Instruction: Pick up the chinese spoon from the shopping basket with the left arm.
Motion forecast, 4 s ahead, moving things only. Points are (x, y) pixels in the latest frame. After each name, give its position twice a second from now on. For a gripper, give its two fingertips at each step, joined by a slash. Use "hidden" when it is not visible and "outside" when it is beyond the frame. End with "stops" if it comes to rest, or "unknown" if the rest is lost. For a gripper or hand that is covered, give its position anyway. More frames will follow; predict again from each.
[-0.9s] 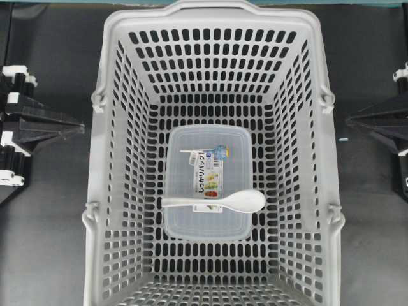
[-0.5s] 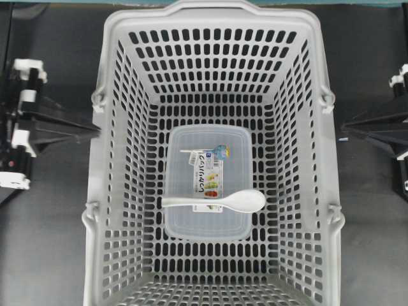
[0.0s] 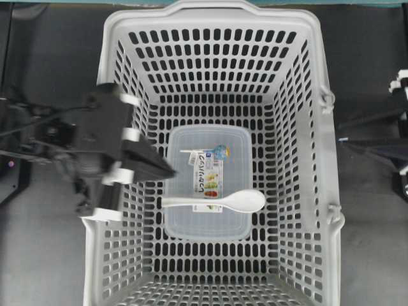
white chinese spoon: (222, 201) (222, 201) hidden (222, 201) (221, 203) (224, 200) (228, 195) (233, 190) (238, 186)
robot's left gripper: (174, 172)/(173, 176) (209, 175)/(206, 195) (223, 181)/(218, 228) (218, 186)/(213, 230) (211, 197)/(209, 214) (223, 194)/(222, 205) (227, 184)/(226, 197) (226, 184)/(225, 197) (225, 181)/(225, 194)
robot's right gripper: (355, 152)/(352, 122) (356, 165)/(350, 112) (357, 165)/(350, 112) (359, 164)/(353, 111) (359, 165)/(352, 112) (360, 164)/(354, 112) (362, 164)/(355, 111) (367, 163)/(360, 109) (368, 162)/(361, 108)

